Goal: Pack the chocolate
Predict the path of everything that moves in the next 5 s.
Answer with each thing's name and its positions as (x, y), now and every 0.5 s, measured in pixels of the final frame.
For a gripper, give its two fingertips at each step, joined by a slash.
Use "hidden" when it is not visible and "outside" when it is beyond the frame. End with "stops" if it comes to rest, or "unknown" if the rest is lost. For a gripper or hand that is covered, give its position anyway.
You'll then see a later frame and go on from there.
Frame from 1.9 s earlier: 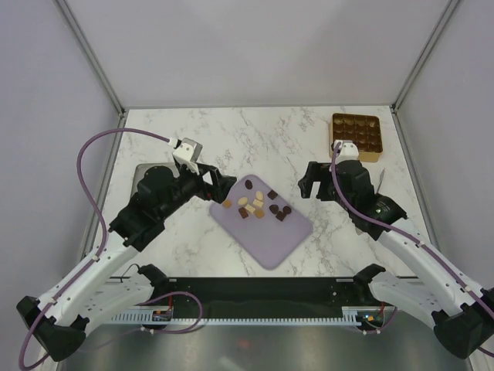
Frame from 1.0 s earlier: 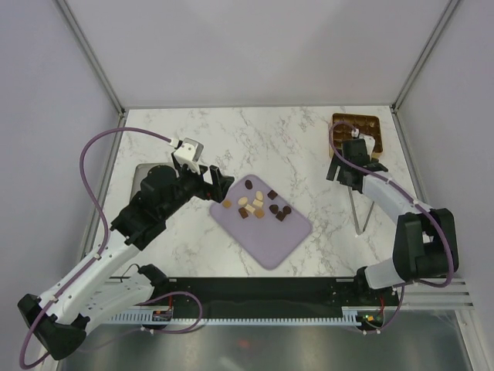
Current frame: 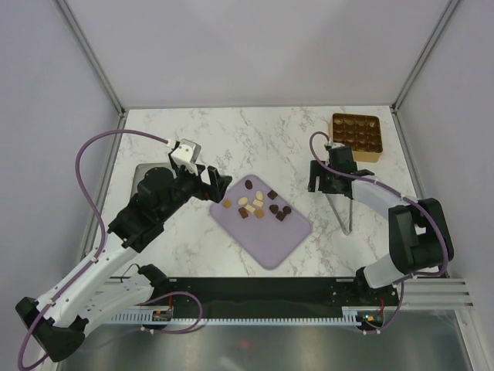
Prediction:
metal tongs: (339, 199) (339, 199) (339, 199) (339, 199) (339, 199) (337, 199) (336, 196) (327, 178) (311, 178) (299, 198) (296, 211)
robot's right gripper: (310, 187)/(330, 188) (329, 186)/(354, 188) (326, 196)/(351, 195) (327, 201)/(351, 200) (329, 202)/(353, 201) (326, 204)/(350, 203) (325, 201)/(348, 199) (318, 186)/(337, 183) (303, 181)/(320, 178) (287, 209)/(301, 203) (291, 217)/(303, 211)

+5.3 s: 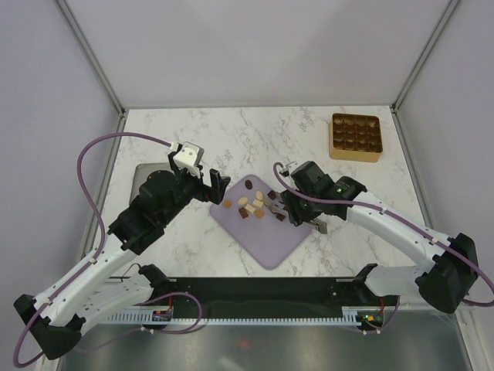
metal tongs: (296, 214) (296, 218) (295, 217) (303, 180) (323, 141) (346, 125) (345, 127) (344, 126) (344, 125) (333, 139) (304, 181)
dark heart-shaped chocolate: (274, 209) (274, 209) (274, 206) hidden hidden hidden hidden hidden hidden hidden (338, 121)
robot's right gripper: (290, 221)/(302, 214) (290, 226)/(302, 219) (292, 224)/(300, 220) (290, 191)/(298, 187) (323, 135)/(332, 134) (344, 128)/(352, 129) (340, 132)/(349, 133) (340, 131)/(349, 131) (339, 128)/(351, 129) (335, 136)/(346, 137) (299, 190)/(310, 187)

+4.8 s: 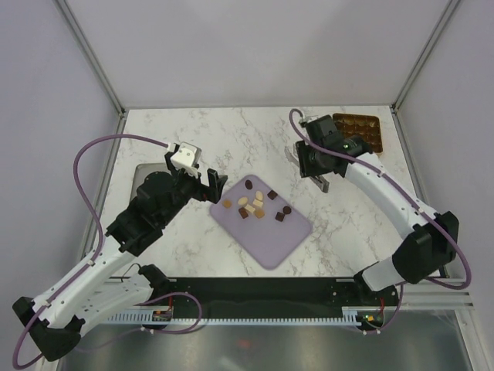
metal tongs: (309, 167) (296, 202) (292, 208) (291, 211) (289, 214) (289, 213) (293, 192) (339, 136) (352, 131) stops
dark square chocolate: (272, 195) (272, 195) (272, 195) (272, 195) hidden hidden (267, 182) hidden hidden hidden hidden
robot's right gripper: (302, 172)/(314, 170) (288, 208)/(299, 203) (286, 214)/(297, 208) (287, 219)/(299, 214) (284, 220)/(296, 214) (286, 218)/(295, 214) (283, 199)/(291, 195) (338, 133)/(346, 133) (347, 134)/(354, 135) (352, 131)/(360, 133) (350, 133)/(358, 134)

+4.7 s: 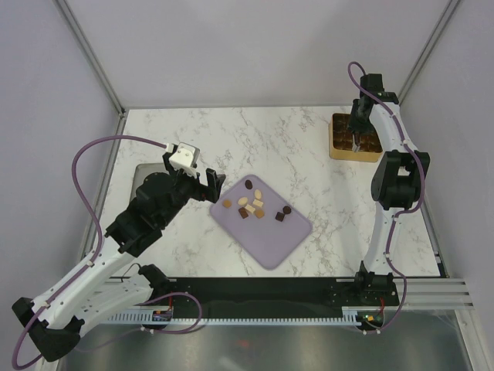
metal tongs: (357, 130) (354, 130) (354, 129) (308, 148) (304, 203) (305, 213) (307, 221) (306, 224) (305, 221) (307, 192) (327, 148)
dark round chocolate: (287, 209) (287, 209) (287, 209) (287, 209) (287, 209) (287, 209) (287, 209) (287, 208) (286, 204) (291, 174) (308, 133)
robot's right gripper: (352, 133)/(359, 134) (349, 132)/(357, 134) (347, 132)/(358, 134) (304, 149)/(316, 148) (296, 207)/(307, 203) (305, 227)/(316, 223) (303, 228)/(314, 225) (302, 230)/(311, 227) (301, 227)/(309, 225) (293, 206)/(301, 204) (325, 145)/(334, 145)

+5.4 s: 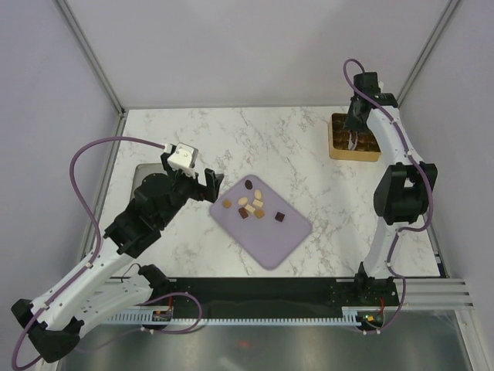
metal tongs: (354, 129) (364, 127) (361, 129) (359, 126) (347, 129) (303, 176) (300, 213) (301, 225) (300, 224) (300, 217) (331, 160)
robot's right gripper: (350, 130)/(358, 132) (359, 129)/(367, 131) (355, 134)/(364, 136) (354, 129)/(366, 133) (341, 129)/(353, 131) (297, 182)/(308, 179) (295, 226)/(306, 220) (297, 233)/(309, 227) (294, 233)/(305, 228) (293, 224)/(301, 220) (315, 163)/(324, 163)

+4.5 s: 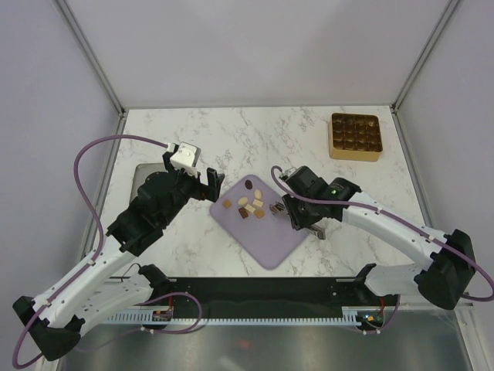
metal tongs: (298, 220) (329, 164) (351, 136) (368, 128) (373, 125) (372, 125) (341, 131) (283, 159) (262, 187) (261, 193) (263, 199)
dark square chocolate: (278, 208) hidden hidden hidden hidden hidden hidden (371, 123) stops
robot's right gripper: (293, 226)/(302, 222) (312, 167)/(320, 166) (357, 140)/(366, 142) (374, 123)/(382, 126) (368, 129)/(375, 132) (366, 127)/(377, 131) (343, 126)/(354, 129) (278, 165)/(290, 162) (253, 193)/(265, 188) (257, 197)/(269, 192) (260, 204)/(269, 200)

